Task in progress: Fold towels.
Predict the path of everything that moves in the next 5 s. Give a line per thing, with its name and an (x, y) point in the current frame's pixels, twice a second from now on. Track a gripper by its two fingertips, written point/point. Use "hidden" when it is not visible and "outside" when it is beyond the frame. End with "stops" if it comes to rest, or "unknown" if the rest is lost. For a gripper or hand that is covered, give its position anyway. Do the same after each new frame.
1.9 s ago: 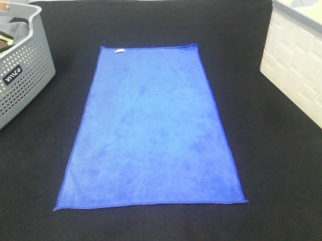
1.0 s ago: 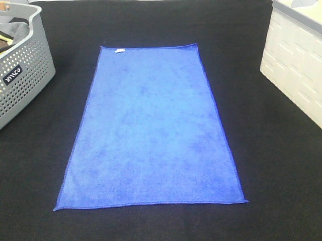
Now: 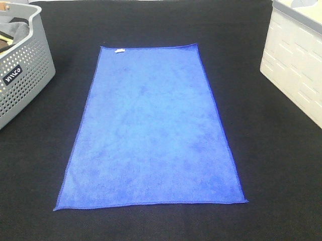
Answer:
left gripper: outside outside outside outside outside outside (17, 160)/(2, 177) (49, 183)/(17, 199) (69, 184)/(38, 200) (89, 172)/(62, 189) (92, 178)/(80, 187)
right gripper: outside outside outside outside outside outside (289, 153)/(318, 170) (254, 160)/(290, 175) (237, 168)/(268, 183) (213, 173)/(242, 186) (220, 177)/(233, 184)

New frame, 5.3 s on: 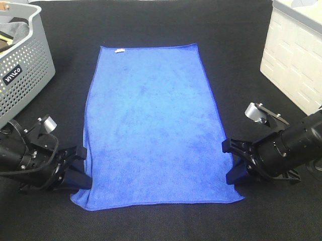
blue towel: (154, 133) (151, 138) (148, 159) (147, 131) (148, 115) (148, 100) (148, 88) (148, 92) stops
left gripper: (91, 183)/(89, 187) (69, 194)/(67, 197) (50, 227)/(48, 232) (60, 160)/(58, 164) (73, 120)/(71, 124) (87, 81)/(84, 84) (101, 47)/(96, 49) (113, 53)/(94, 55) (113, 68)/(87, 72) (108, 85)/(77, 92) (93, 100)/(61, 108)
right gripper: (227, 179)/(230, 182) (232, 182)/(235, 186) (247, 223)/(250, 229) (236, 159)/(239, 164) (225, 124)/(228, 127) (215, 88)/(218, 91) (204, 58)/(209, 60) (195, 67)/(213, 71) (199, 76)/(220, 81) (206, 85)/(227, 92) (211, 99)/(233, 107)

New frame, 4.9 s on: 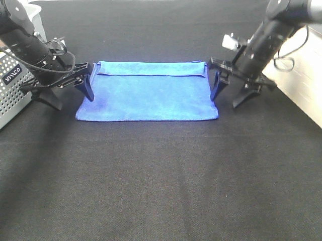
blue towel: (148, 92) (148, 92) (149, 92) (148, 95) (146, 115) (145, 136) (146, 126) (146, 116) (147, 109) stops
left gripper: (92, 100)/(60, 108) (98, 98)/(67, 106) (95, 107)/(83, 109) (89, 118)/(85, 117) (71, 139)/(67, 138) (59, 162)/(54, 162) (70, 139)/(62, 138) (82, 115)/(70, 115) (94, 100)/(71, 102) (101, 106)/(67, 113) (94, 110)/(78, 113)
right gripper: (212, 99)/(234, 107) (204, 97)/(225, 105) (203, 105)/(212, 107) (205, 111)/(209, 109) (217, 125)/(221, 124) (230, 148)/(235, 148) (222, 130)/(230, 131) (214, 111)/(225, 113) (204, 96)/(225, 102) (198, 92)/(231, 104) (198, 92)/(231, 104)

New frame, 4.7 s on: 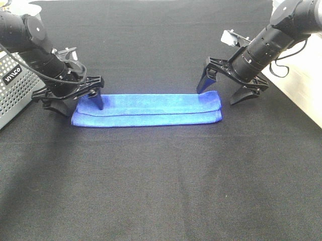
blue towel: (147, 110) (146, 110) (135, 105) (135, 103) (148, 108) (149, 109) stops
left gripper: (101, 109)/(68, 116) (91, 110)/(84, 111) (95, 81)/(89, 81) (120, 69)/(114, 69) (168, 72)/(151, 78) (154, 48)/(126, 59) (117, 40)/(88, 49) (111, 43)/(82, 50) (109, 33)/(79, 39) (103, 14)/(71, 18) outside
right gripper: (198, 92)/(231, 104) (198, 92)/(231, 103) (198, 94)/(231, 106) (198, 94)/(232, 106) (198, 86)/(231, 99) (173, 65)/(202, 87) (137, 64)/(165, 88) (137, 82)/(165, 102) (163, 80)/(190, 100) (196, 66)/(231, 78) (241, 92)/(280, 102)

